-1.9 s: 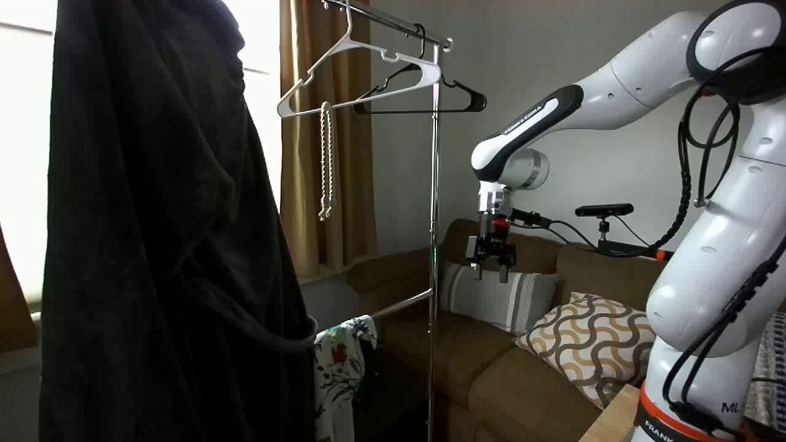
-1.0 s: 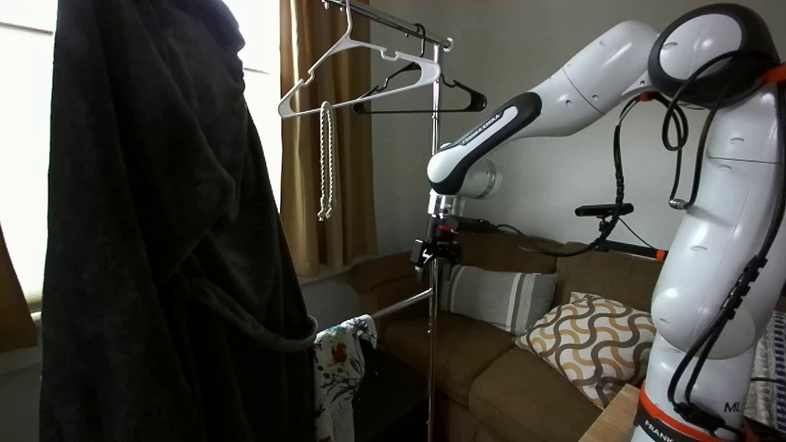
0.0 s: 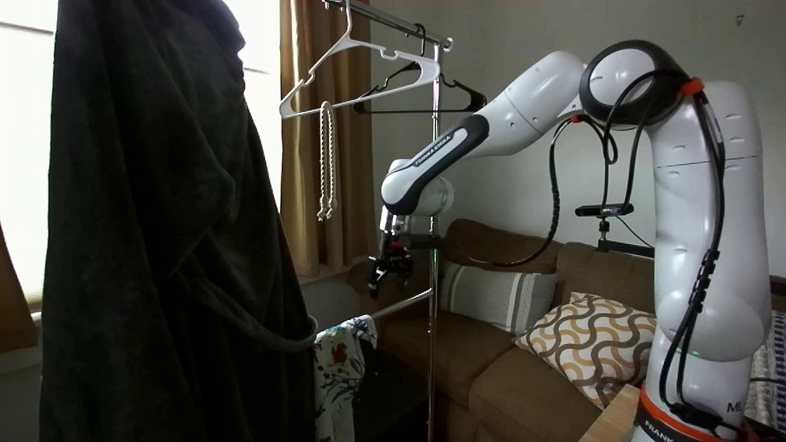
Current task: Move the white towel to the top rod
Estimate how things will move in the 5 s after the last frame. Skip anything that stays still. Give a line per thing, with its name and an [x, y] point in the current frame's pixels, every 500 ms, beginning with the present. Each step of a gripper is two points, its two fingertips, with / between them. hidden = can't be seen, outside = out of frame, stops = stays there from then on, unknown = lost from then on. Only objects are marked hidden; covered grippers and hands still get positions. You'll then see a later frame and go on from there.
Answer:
white floral towel: [339, 374] [339, 374] [339, 374] [339, 374] [338, 375] [334, 376] [339, 369] [358, 340] [385, 298] [411, 255] [410, 231]
gripper: [400, 294]/[376, 299] [383, 312]/[360, 319] [385, 320]/[362, 328] [376, 333]/[366, 338] [372, 331]/[361, 337] [362, 335]/[362, 335] [361, 312]/[360, 312] [376, 243]/[375, 243] [386, 224]/[385, 225] [419, 154]/[419, 154] [419, 110]/[418, 111]

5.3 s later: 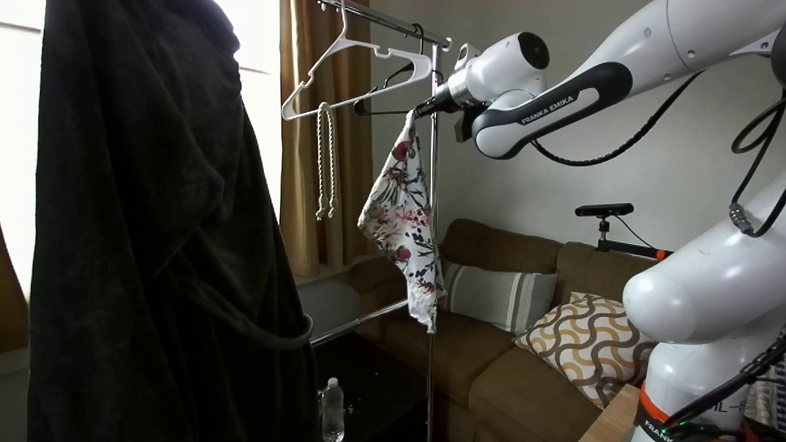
white floral towel: [407, 221] [393, 203] [378, 188] [370, 174] [365, 158] [361, 143] [379, 123] [411, 102] [427, 109] [464, 134] [510, 163]
gripper: [414, 116]/[414, 116] [400, 67]/[399, 68] [387, 50]/[387, 51] [364, 26]/[363, 26] [366, 4]/[366, 5] outside outside outside outside outside [511, 18]/[510, 18]

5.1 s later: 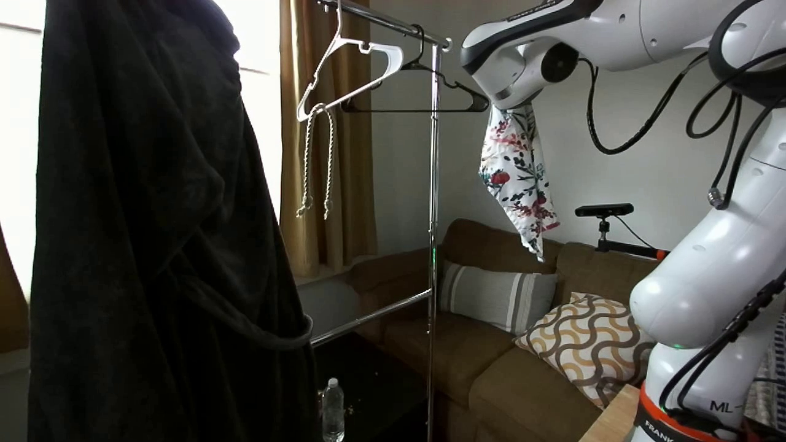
white floral towel: [516, 167] [497, 160] [480, 150] [462, 146] [464, 127] [469, 130] [464, 144] [461, 136] [453, 130] [441, 132] [428, 131]
gripper: [513, 19]/[512, 19] [513, 31]/[512, 31] [487, 42]/[486, 42] [476, 32]/[476, 32] [482, 14]/[482, 14] [476, 21]/[475, 21] [471, 48]/[470, 48] [460, 44]/[459, 43] [464, 21]/[464, 21] [444, 49]/[444, 49] [438, 45]/[438, 44]

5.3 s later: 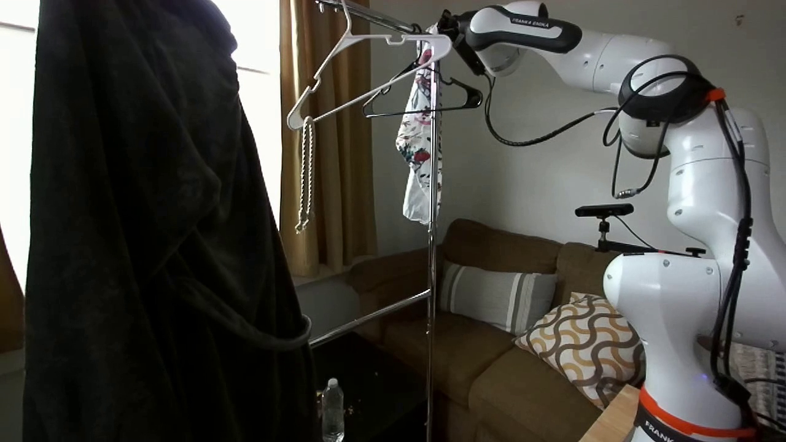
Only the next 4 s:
white floral towel: [421, 130] [423, 112] [423, 113] [422, 124] [426, 114] [428, 101] [429, 95] [431, 91] [431, 86]
gripper: [432, 33]/[432, 33] [431, 2]/[430, 2] [437, 14]/[437, 14] [444, 35]/[444, 35] [454, 75]/[453, 74] [448, 105]/[448, 104] [447, 118]/[446, 117] [449, 129]/[449, 128] [451, 136]/[451, 135]

